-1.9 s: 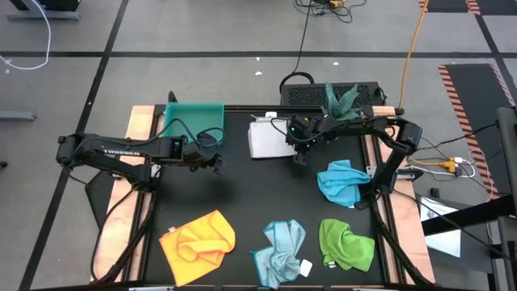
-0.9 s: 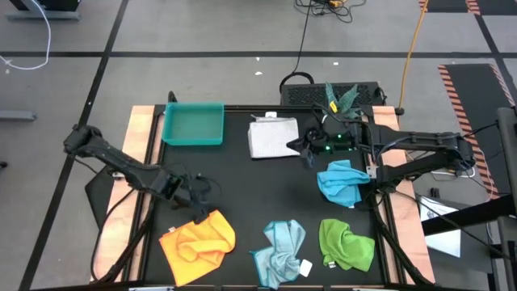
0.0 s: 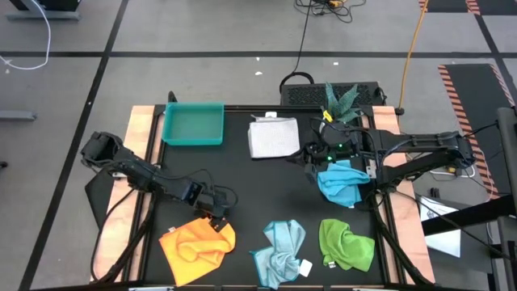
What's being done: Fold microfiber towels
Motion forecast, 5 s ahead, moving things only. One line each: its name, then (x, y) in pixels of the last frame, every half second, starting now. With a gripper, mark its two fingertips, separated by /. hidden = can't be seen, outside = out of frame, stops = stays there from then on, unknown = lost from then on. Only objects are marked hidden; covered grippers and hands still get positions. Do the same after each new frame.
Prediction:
orange microfiber towel: (197, 246) (197, 246) (197, 246) (198, 245) (198, 245) (212, 226) (230, 201) (242, 184) stops
robot's left gripper: (214, 216)/(221, 223) (211, 217)/(217, 224) (222, 218)/(222, 218) (224, 212)/(224, 213) (218, 214)/(221, 218) (217, 215)/(221, 218) (245, 188)/(245, 188) (250, 157)/(250, 157) (246, 157)/(246, 157) stops
robot's right gripper: (287, 160)/(287, 160) (287, 161)/(287, 161) (292, 156)/(292, 156) (293, 155)/(293, 155) (293, 155)/(293, 155) (296, 153)/(296, 153) (296, 157)/(296, 157) (287, 173)/(287, 173) (265, 202)/(265, 201) (252, 203)/(253, 199) (247, 194)/(249, 190)

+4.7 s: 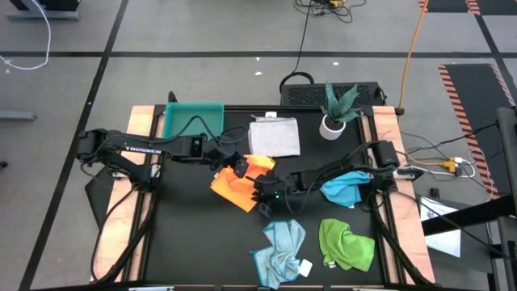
orange microfiber towel: (243, 180) (243, 181) (243, 180) (243, 182) (242, 185) (240, 188) (243, 190) (255, 187) (261, 174) (265, 162) (258, 183)
robot's left gripper: (246, 159)/(246, 159) (246, 161)/(246, 161) (247, 162)/(247, 162) (247, 162)/(247, 162) (247, 162)/(248, 162) (247, 163)/(248, 163) (247, 163)/(247, 163) (245, 156)/(245, 156) (224, 141)/(224, 141) (224, 149)/(224, 149) (225, 180)/(225, 180)
robot's right gripper: (251, 198)/(252, 195) (249, 190)/(250, 187) (250, 187)/(252, 184) (247, 183)/(249, 180) (249, 189)/(251, 186) (249, 193)/(249, 193) (261, 195)/(261, 195) (296, 183)/(296, 183) (308, 167)/(308, 167) (308, 144)/(308, 144) (294, 183)/(294, 183)

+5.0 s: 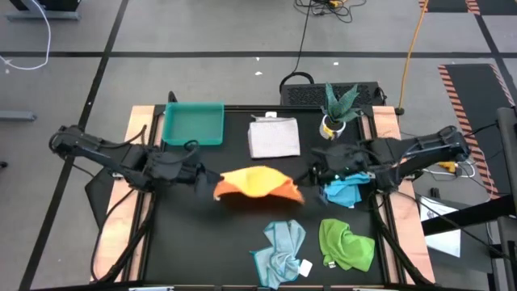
orange microfiber towel: (258, 183) (250, 216) (252, 194) (262, 188) stops
robot's left gripper: (225, 180)/(225, 180) (218, 191)/(218, 191) (201, 173)/(201, 173) (200, 162)/(204, 165) (220, 165)/(224, 168) (229, 168)/(229, 173) (233, 168)/(231, 172) (235, 164)/(234, 168) (236, 163)/(234, 167) (238, 160)/(237, 164) (235, 164)/(235, 164)
robot's right gripper: (294, 183)/(294, 183) (295, 195)/(295, 195) (306, 164)/(306, 164) (305, 157)/(305, 156) (297, 159)/(299, 154) stops

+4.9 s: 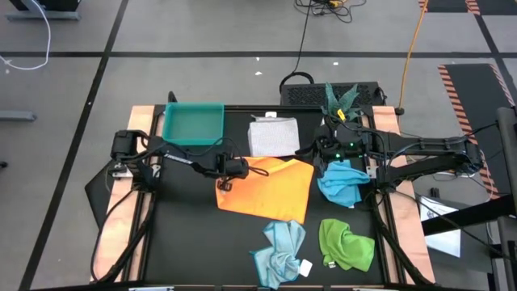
orange microfiber towel: (265, 188) (264, 188) (264, 187) (264, 186) (264, 185) (264, 185) (264, 186) (261, 188) (254, 194) (248, 199) (248, 199)
pale blue towel with white tag: (279, 254) (279, 254) (279, 254) (279, 254) (279, 254) (283, 256) (288, 259) stops
robot's left gripper: (235, 165)/(235, 165) (237, 149)/(237, 149) (228, 146)/(230, 149) (227, 138)/(230, 145) (228, 139)/(231, 146) (229, 144)/(233, 151) (237, 160)/(239, 167) (232, 176)/(233, 183) (215, 201)/(217, 208) (217, 183)/(221, 189) (217, 177)/(220, 184)
robot's right gripper: (295, 156)/(296, 153) (294, 156)/(295, 153) (294, 156)/(294, 153) (293, 192)/(293, 190) (290, 227)/(290, 227) (286, 238)/(286, 238) (301, 219)/(301, 219) (301, 196)/(301, 196) (302, 201)/(302, 201) (290, 209)/(290, 209) (277, 200)/(277, 200)

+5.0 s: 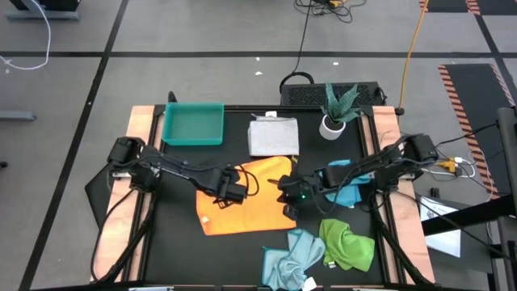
robot's left gripper: (217, 177)/(220, 184) (203, 186)/(205, 193) (210, 188)/(210, 195) (212, 193)/(213, 200) (208, 191)/(207, 198) (210, 189)/(207, 195) stops
robot's right gripper: (277, 200)/(277, 200) (279, 196)/(279, 196) (279, 192)/(279, 192) (273, 190)/(273, 190) (276, 180)/(276, 180) stops

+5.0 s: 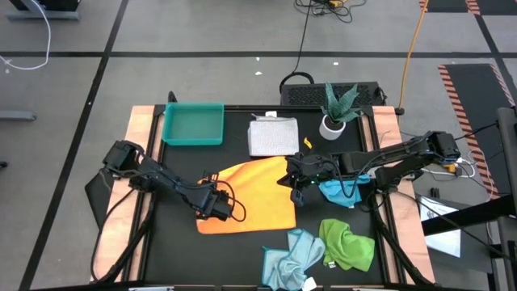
robot's left gripper: (210, 186)/(208, 193) (210, 191)/(210, 193) (210, 186)/(210, 187) (206, 162)/(207, 164) (201, 149)/(204, 155) (206, 152)/(211, 157) (212, 150)/(217, 155) (213, 150)/(218, 155) (216, 158)/(220, 163) stops
robot's right gripper: (277, 183)/(277, 183) (277, 182)/(277, 182) (277, 183)/(277, 183) (276, 183)/(276, 183) (286, 193)/(286, 193) (289, 211)/(289, 211) (283, 216)/(283, 216) (281, 210)/(281, 210) (279, 188)/(279, 188) (279, 182)/(279, 182) (277, 182)/(277, 182)

